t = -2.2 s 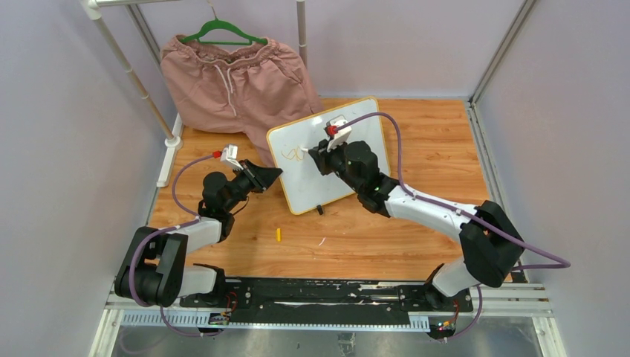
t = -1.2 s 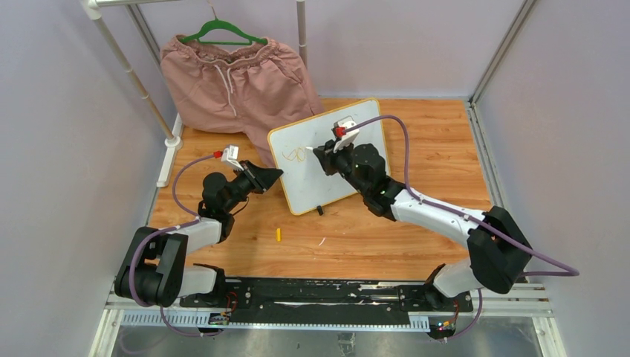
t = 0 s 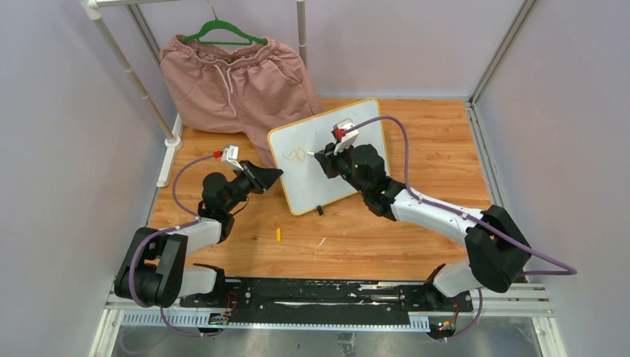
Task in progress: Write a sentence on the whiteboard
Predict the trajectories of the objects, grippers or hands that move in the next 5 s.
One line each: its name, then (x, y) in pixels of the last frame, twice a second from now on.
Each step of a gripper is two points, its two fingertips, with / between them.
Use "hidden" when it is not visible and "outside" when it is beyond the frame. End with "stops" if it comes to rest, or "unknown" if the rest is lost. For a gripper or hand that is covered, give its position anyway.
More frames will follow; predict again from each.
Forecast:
white marker pen: (319, 156) (322, 157) (321, 150) (318, 150) (331, 147) (337, 146) (334, 147) (331, 149) (329, 154) (332, 154) (334, 148)
robot's right gripper: (317, 153)/(319, 152) (321, 154)/(323, 153) (319, 146)/(321, 145) (317, 146)/(319, 145) (334, 142)/(336, 141) (335, 145)/(337, 144) (332, 144)/(334, 143) (326, 145)/(328, 145) (326, 151)/(328, 150) (331, 151)/(333, 151) (332, 144)/(334, 143)

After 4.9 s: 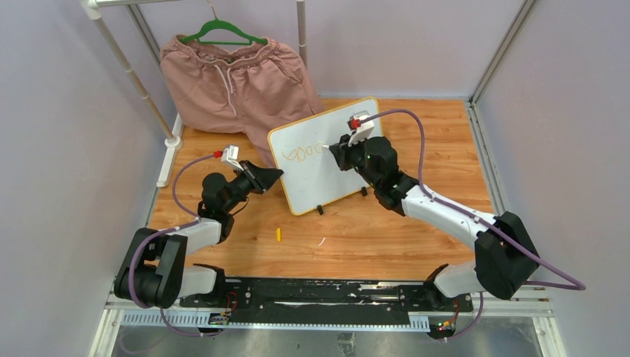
white marker pen: (334, 149) (333, 145) (331, 136) (331, 139) (335, 148) (338, 148) (341, 149) (341, 145) stops
robot's right gripper: (332, 146)/(334, 145) (331, 141)/(333, 140) (330, 132)/(332, 131) (330, 132)/(332, 132) (334, 145)/(335, 144) (336, 150)/(337, 149) (340, 146)/(342, 145) (341, 140)/(343, 140) stops

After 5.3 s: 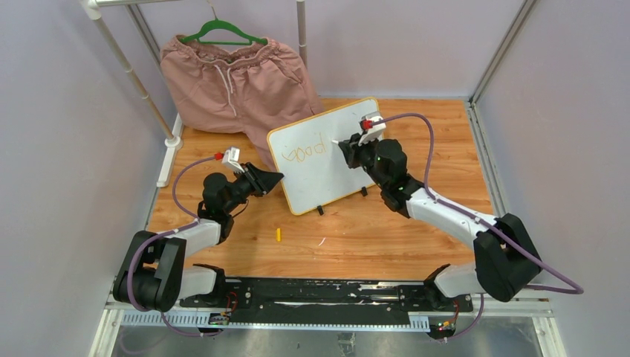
robot's right gripper: (341, 141)/(343, 141) (345, 148)/(347, 147) (342, 145)/(344, 144) (339, 143)/(341, 142) (341, 138)/(343, 137) (338, 141)/(340, 141) (341, 141)/(342, 140) (344, 138)/(346, 138) (345, 131)/(347, 130) (344, 129)/(346, 129) (345, 134)/(347, 134)

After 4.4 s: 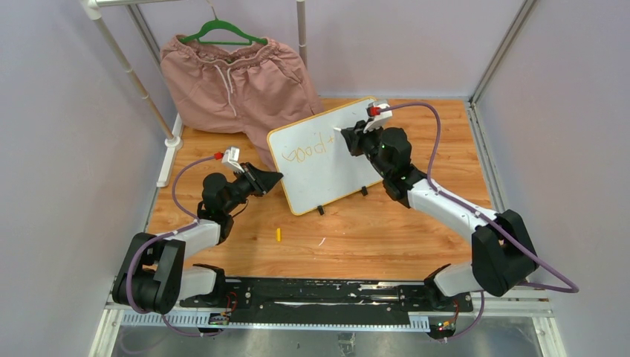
white marker pen: (345, 132) (345, 136) (346, 146) (347, 149) (347, 144) (349, 141) (351, 143) stops
robot's right gripper: (344, 129)/(346, 129) (345, 133)/(347, 132) (346, 143)/(348, 142) (347, 146)/(348, 145) (345, 139)/(347, 138) (349, 137)/(350, 136) (349, 139)/(351, 138) stops

